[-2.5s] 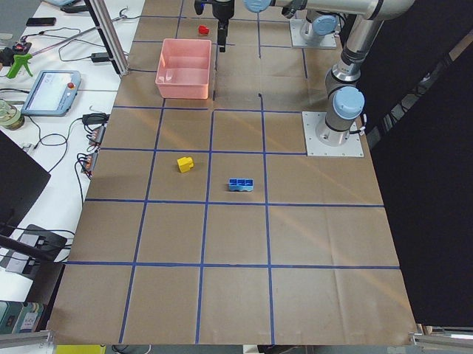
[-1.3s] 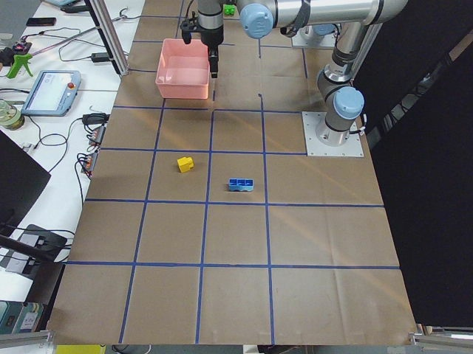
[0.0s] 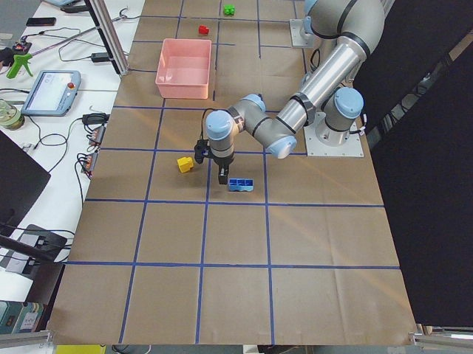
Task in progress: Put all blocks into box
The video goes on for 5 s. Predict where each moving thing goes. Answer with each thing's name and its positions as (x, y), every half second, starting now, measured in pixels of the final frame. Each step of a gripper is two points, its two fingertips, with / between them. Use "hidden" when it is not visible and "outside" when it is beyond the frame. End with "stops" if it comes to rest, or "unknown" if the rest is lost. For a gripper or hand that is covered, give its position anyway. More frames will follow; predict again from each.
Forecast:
long blue block: (241, 185) (241, 185) (228, 171) (215, 156) (201, 132) (184, 90) (180, 78) hidden hidden hidden hidden
left gripper: (222, 184)/(223, 173) (236, 192)/(237, 183) (223, 176)/(225, 168) (209, 160)/(213, 154) (194, 135)/(199, 130) (177, 91)/(183, 87) (173, 74)/(181, 69) (176, 94)/(183, 88) (179, 126)/(183, 118) (182, 158)/(183, 149) (183, 171)/(183, 160)

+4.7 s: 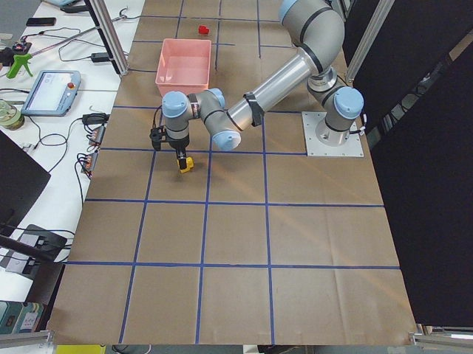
yellow block: (185, 164) (185, 164) (185, 154) (184, 124) (183, 94) (186, 74) (195, 73) (201, 73) stops
green block: hidden hidden (198, 25) (197, 40) (196, 55) (195, 66) stops
red block: (203, 29) (203, 29) (203, 29) hidden hidden hidden hidden hidden hidden hidden (193, 7)
left gripper: (183, 169)/(183, 159) (183, 172)/(183, 161) (182, 162)/(183, 152) (180, 130)/(182, 121) (177, 98)/(181, 91) (178, 73)/(183, 67) (185, 66)/(192, 59) (192, 58)/(200, 50) (202, 49)/(210, 38) (206, 49)/(214, 38) (210, 50)/(217, 38)
right gripper: outside outside (196, 24)/(199, 18) outside outside outside outside outside outside outside (190, 9)/(193, 4)

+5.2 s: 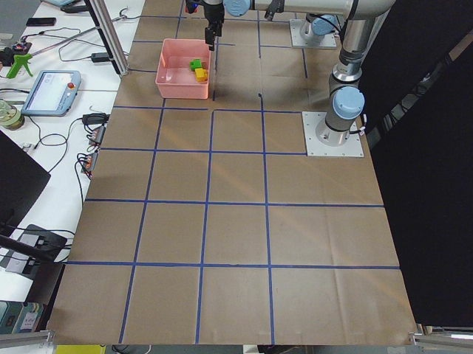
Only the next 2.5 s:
red block: (193, 7) (195, 21) (197, 35) (199, 48) (200, 58) (200, 58)
right gripper: (190, 9)/(193, 4) (192, 22)/(195, 18) (193, 35)/(197, 31) (195, 40)/(199, 35) (197, 26)/(201, 19) outside

